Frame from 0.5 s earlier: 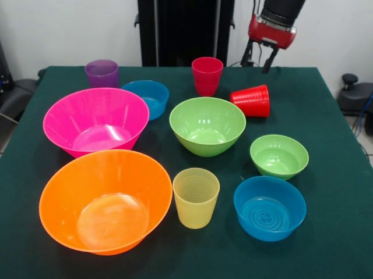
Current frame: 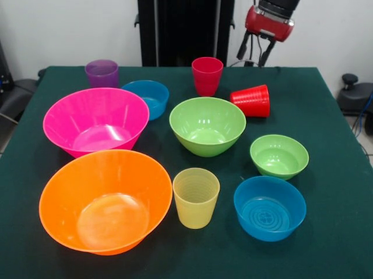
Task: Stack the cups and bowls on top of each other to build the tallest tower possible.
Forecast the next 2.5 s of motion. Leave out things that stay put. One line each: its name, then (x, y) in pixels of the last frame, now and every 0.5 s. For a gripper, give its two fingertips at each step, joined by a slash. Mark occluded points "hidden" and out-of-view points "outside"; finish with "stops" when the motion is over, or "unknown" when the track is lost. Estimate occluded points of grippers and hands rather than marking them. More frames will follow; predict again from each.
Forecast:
gripper: (259, 65)/(243, 60) (253, 56)/(238, 50) (252, 44)/(239, 35) (252, 38)/(243, 27) (245, 46)/(237, 34) (234, 48)/(227, 35)

